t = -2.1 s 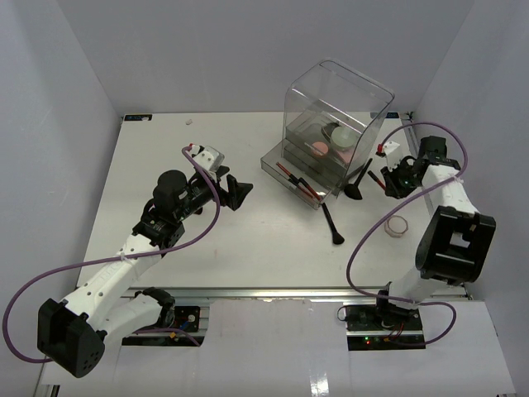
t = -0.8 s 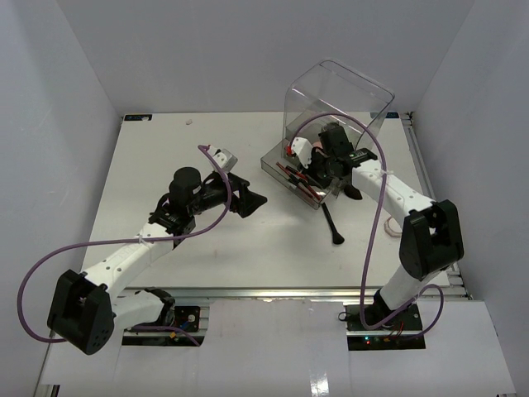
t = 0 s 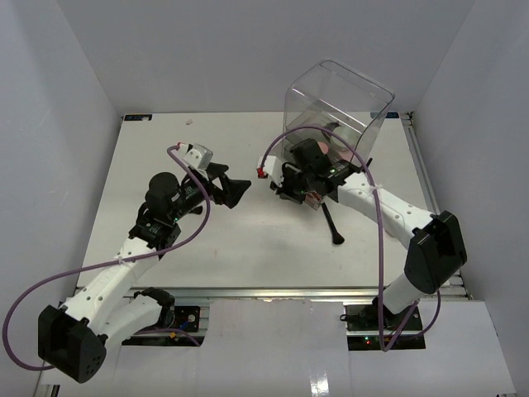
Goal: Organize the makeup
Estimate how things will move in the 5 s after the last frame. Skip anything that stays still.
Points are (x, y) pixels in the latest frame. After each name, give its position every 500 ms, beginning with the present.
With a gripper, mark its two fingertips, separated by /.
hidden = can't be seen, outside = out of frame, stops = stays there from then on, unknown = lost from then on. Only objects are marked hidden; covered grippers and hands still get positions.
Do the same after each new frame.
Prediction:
clear organizer drawer: (300, 172) (308, 165) (317, 157) stops
clear organizer drawer: (318, 164) (318, 164) (318, 164) (318, 164) (318, 164) (318, 164) (318, 164) (318, 164) (318, 164) (315, 168) (309, 174)
robot's left gripper: (230, 168)/(251, 182) (222, 163)/(245, 177) (225, 165)/(247, 179) (233, 169)/(252, 183) (260, 186)/(273, 187) (294, 180)/(302, 175) (301, 174)/(305, 170) (304, 171)/(307, 169) (307, 168)/(311, 165) (309, 168)/(310, 168) (300, 179)/(300, 178)
robot's right gripper: (281, 196)/(281, 195) (290, 191)/(290, 190) (313, 170)/(315, 168) (307, 176)/(309, 173) (341, 191)/(343, 190) (349, 191)/(349, 191) stops

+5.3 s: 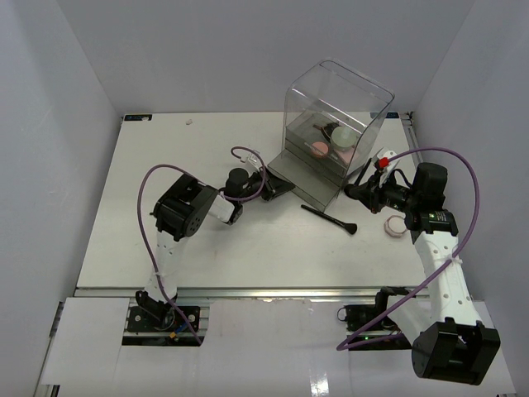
long black powder brush: (330, 219) (328, 220) (328, 219) (328, 219) (328, 219) (328, 221) (328, 228) (316, 203) (305, 182) (304, 192) (304, 192)
robot's left gripper: (293, 187)/(294, 186) (288, 190)/(290, 188) (271, 177)/(277, 174) (225, 158)/(242, 164) (209, 163)/(230, 172) (208, 163)/(229, 172) (208, 163)/(229, 171) (209, 164)/(230, 172) (211, 170)/(233, 177) (211, 195)/(231, 189) (186, 219)/(196, 202)
robot's right gripper: (350, 190)/(350, 190) (346, 195)/(352, 187) (338, 225)/(346, 197) (340, 243)/(339, 217) (334, 226)/(333, 210) (330, 226)/(330, 218) (330, 230)/(330, 227) (315, 198)/(315, 195) (306, 186)/(312, 176) (309, 194)/(318, 178) (315, 197)/(323, 182)

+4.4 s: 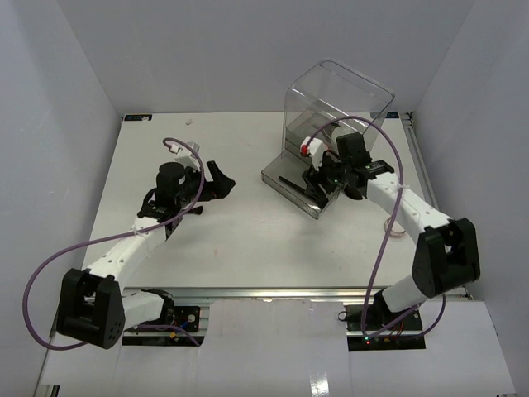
small black makeup brush: (177, 212) (177, 212) (177, 212) (177, 208) (177, 206) (186, 205) (222, 206) (274, 182) (304, 179) (318, 179) (318, 179)
robot's left gripper: (213, 184)/(234, 182) (194, 211)/(207, 195) (179, 222)/(186, 208) (174, 212)/(179, 200) (175, 209)/(178, 203) (185, 206)/(187, 203) (225, 203)/(227, 201) (275, 177)/(277, 175) (292, 179)/(304, 167) (274, 176)/(289, 170) (230, 167)/(254, 175)
robot's right gripper: (305, 192)/(314, 178) (315, 197)/(323, 183) (315, 198)/(323, 183) (316, 198)/(324, 183) (316, 200)/(324, 184) (316, 199)/(324, 184) (317, 199)/(325, 184) (321, 196)/(330, 182) (328, 195)/(338, 180) (350, 187)/(363, 174) (361, 184)/(379, 185)

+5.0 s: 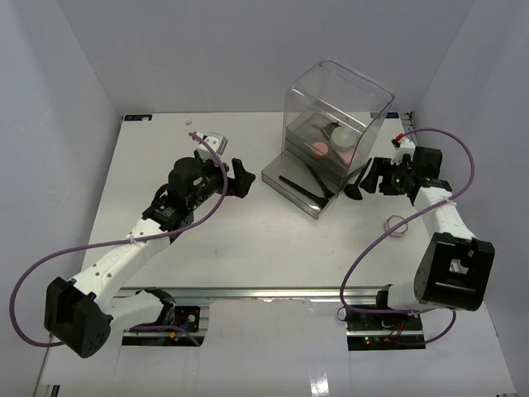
black fan brush: (358, 181) (358, 181) (358, 181) (361, 181) (365, 183) (380, 189) (380, 184) (357, 184) (326, 185) (303, 185) hidden
robot's left gripper: (230, 167)/(254, 175) (224, 167)/(249, 176) (224, 168)/(249, 176) (224, 168)/(249, 176) (225, 169)/(250, 177) (226, 170)/(250, 178) (229, 173)/(253, 181) (240, 193)/(259, 193) (242, 212)/(257, 206) (243, 212)/(254, 207) (225, 202)/(238, 199)
robot's right gripper: (361, 184)/(379, 185) (366, 172)/(379, 177) (361, 173)/(374, 179) (360, 174)/(372, 179) (365, 178)/(370, 179) (378, 187)/(380, 187) (384, 173)/(386, 173) (324, 196)/(325, 193) (297, 178)/(299, 175) (290, 189)/(291, 187) (294, 204)/(295, 202)

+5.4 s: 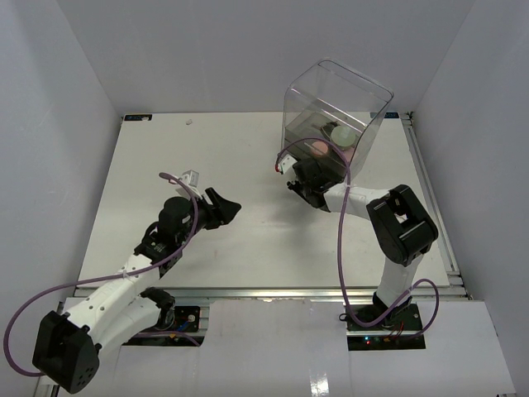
clear organizer lid: (329, 118) (329, 118) (329, 118) (329, 118) (329, 118) (329, 118) (329, 117) (328, 116) (329, 113) (329, 110) (330, 107)
robot's left gripper: (226, 208)/(240, 205) (234, 207)/(249, 205) (250, 199)/(263, 197) (290, 168)/(295, 162) (308, 152)/(311, 147) (309, 146)/(310, 145) (307, 147)/(307, 146) (305, 145)/(305, 144) (304, 139)/(305, 138) (305, 132)/(305, 132) (304, 132)/(304, 132)
robot's right gripper: (308, 191)/(314, 186) (313, 186)/(322, 176) (300, 200)/(306, 183) (361, 185)/(369, 172) (367, 188)/(374, 177) (371, 188)/(378, 178) (371, 195)/(380, 183) (381, 217)/(394, 203) (390, 227)/(405, 215) (391, 237)/(411, 225) (385, 237)/(403, 223)

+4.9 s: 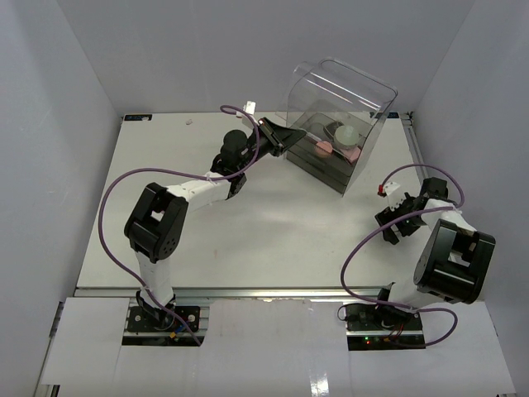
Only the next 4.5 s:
round pink compact: (394, 227) (385, 224) (375, 222) (352, 209) (338, 174) (332, 153) (334, 148) (337, 145) hidden (311, 136)
robot's left gripper: (304, 132)/(304, 132) (303, 132)/(303, 132) (304, 131)/(304, 130) (304, 126)/(304, 125) (304, 119)/(304, 119) stops
robot's right gripper: (385, 238)/(403, 224) (382, 233)/(400, 218) (381, 231)/(394, 219) (331, 224)/(331, 202) (329, 184)/(328, 164) (329, 160)/(326, 143) (339, 157)/(333, 140) (346, 152)/(341, 134) (353, 151)/(346, 130) (351, 152)/(344, 129)

